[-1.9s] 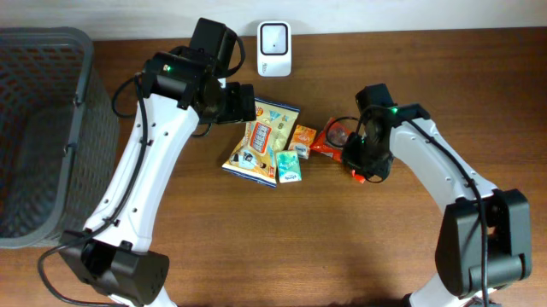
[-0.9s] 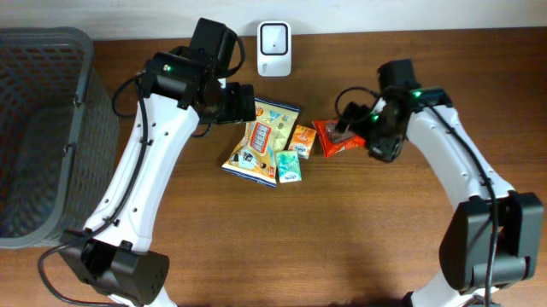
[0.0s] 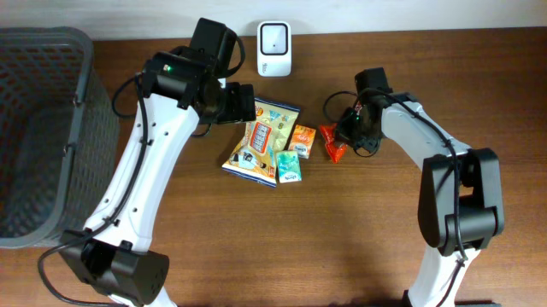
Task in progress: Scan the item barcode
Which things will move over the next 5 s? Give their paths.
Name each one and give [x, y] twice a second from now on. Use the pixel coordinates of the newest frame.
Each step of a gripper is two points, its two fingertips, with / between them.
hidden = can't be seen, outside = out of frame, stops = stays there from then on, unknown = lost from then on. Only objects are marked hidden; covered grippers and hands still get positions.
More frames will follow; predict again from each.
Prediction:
red snack packet: [338, 141] [317, 128] [309, 100] [321, 48] [304, 33] [316, 35] [444, 97] [523, 148] [524, 161] stops
orange tissue pack: [302, 141] [301, 141] [300, 141] [300, 141] [300, 141] [300, 141] [300, 141] [300, 141] [300, 141] [300, 141] [315, 136]
robot's right gripper: [343, 139]/[344, 140] [309, 120]/[309, 120] [299, 111]/[299, 112] [321, 32]/[321, 33] [286, 44]/[287, 44] [289, 35]/[289, 35] [471, 68]/[471, 69] [516, 135]/[530, 153] [369, 90]/[396, 103] [303, 141]/[318, 144] [317, 136]/[317, 136]

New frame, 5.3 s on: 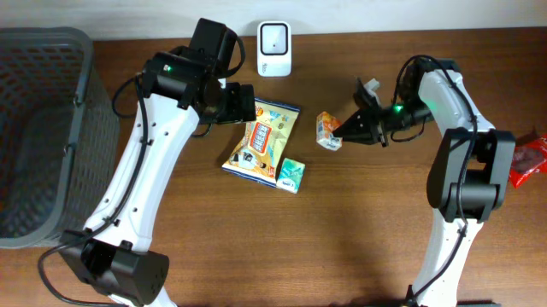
orange tissue pack: [329, 130] [323, 107] [315, 134] [316, 146] [339, 141] [350, 134] [350, 138] [347, 128] [331, 78] hidden hidden
robot's right gripper: [335, 135]/[336, 135] [329, 113]/[329, 114] [325, 136]/[325, 136] [318, 149]/[318, 149] [362, 140]/[362, 140] [349, 135]/[352, 135] [345, 119]/[381, 123] [352, 136]/[369, 144] [335, 115]/[336, 115] [300, 19]/[300, 19] [296, 29]/[296, 29]

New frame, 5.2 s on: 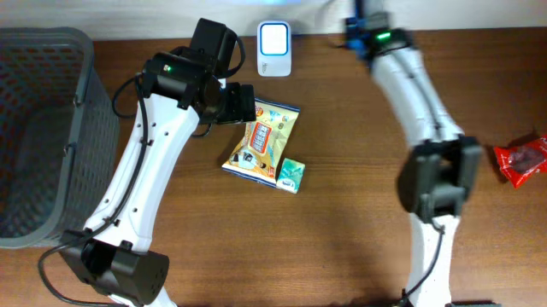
orange tissue pack: hidden [517, 114] [507, 133] stops
teal tissue pack: [291, 176] [291, 176] [291, 176] [291, 176] [291, 176] [291, 176] [289, 175] [304, 163] [327, 173] [336, 179] [333, 168]
robot's right gripper: [370, 28]/[370, 28] [525, 111]/[526, 112] [488, 113]/[518, 139] [321, 149]/[350, 155] [327, 160]/[364, 163] [323, 166]/[348, 175] [288, 162]/[308, 172] [305, 165]/[305, 165] [322, 176]/[322, 176] [345, 159]/[366, 161] [321, 180]/[334, 180]

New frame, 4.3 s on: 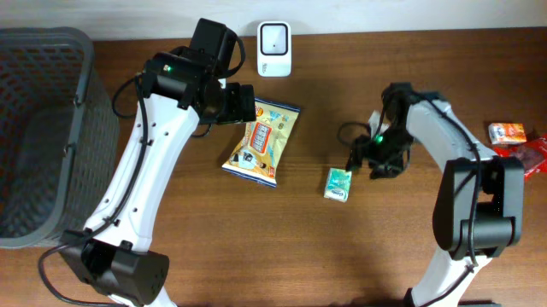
teal tissue pack: [338, 184] [335, 172] [332, 160] [326, 153] [311, 162] [299, 169] [298, 168] [294, 169] [295, 167] [294, 166] [299, 168]
robot's right gripper: [349, 168]/[370, 174] [323, 180]/[337, 180] [337, 177]/[337, 177] [322, 145]/[322, 145] [341, 164]/[349, 168] [305, 174]/[306, 174] [341, 169]/[343, 170] [303, 162]/[305, 162] [305, 169]/[306, 169] [325, 170]/[325, 170] [288, 166]/[297, 167]

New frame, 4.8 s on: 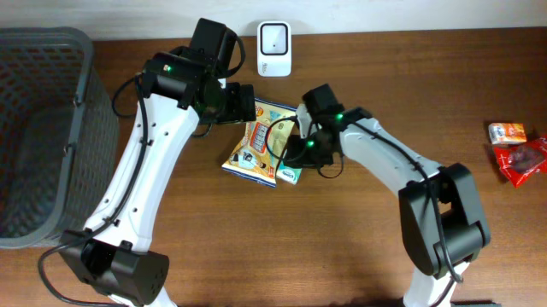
teal tissue pack: [291, 168] [311, 169] [330, 169] [345, 170] [334, 168] [301, 165] [321, 166] [323, 167] hidden hidden hidden
robot's right gripper: [286, 162]/[294, 162] [289, 168]/[301, 169] [329, 169]/[349, 172] [327, 165]/[347, 166] [315, 144]/[315, 144] [322, 160]/[324, 162] [327, 156]/[344, 161] [330, 164]/[330, 164] [311, 39]/[311, 39] [287, 38]/[287, 38] [286, 38]/[286, 38]

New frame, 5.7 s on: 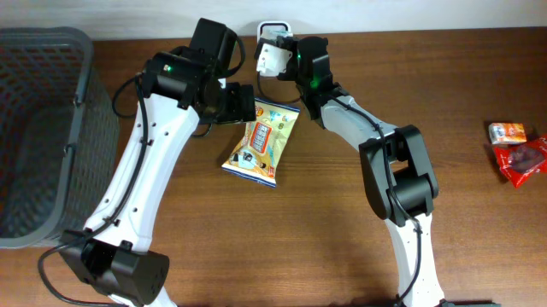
teal tissue pack: [278, 36] [280, 36] hidden hidden hidden [524, 148] hidden hidden hidden hidden hidden
yellow snack bag: [262, 142] [262, 142] [262, 142] [262, 142] [262, 142] [262, 142] [262, 142] [262, 142] [262, 142] [263, 142] [216, 114]
robot's left gripper: [200, 116]/[247, 111] [200, 116]/[247, 111] [200, 116]/[247, 111] [200, 116]/[247, 111] [200, 116]/[247, 111] [200, 116]/[246, 111] [203, 109]/[249, 103] [232, 157]/[275, 156] [236, 132]/[274, 135] [248, 142]/[265, 142] [208, 108]/[208, 108]
robot's right gripper: [281, 41]/[281, 41] [287, 37]/[287, 37] [322, 12]/[322, 12] [526, 100]/[526, 100] [512, 117]/[539, 149] [334, 128]/[360, 133] [397, 116]/[422, 136] [401, 117]/[425, 139] stops

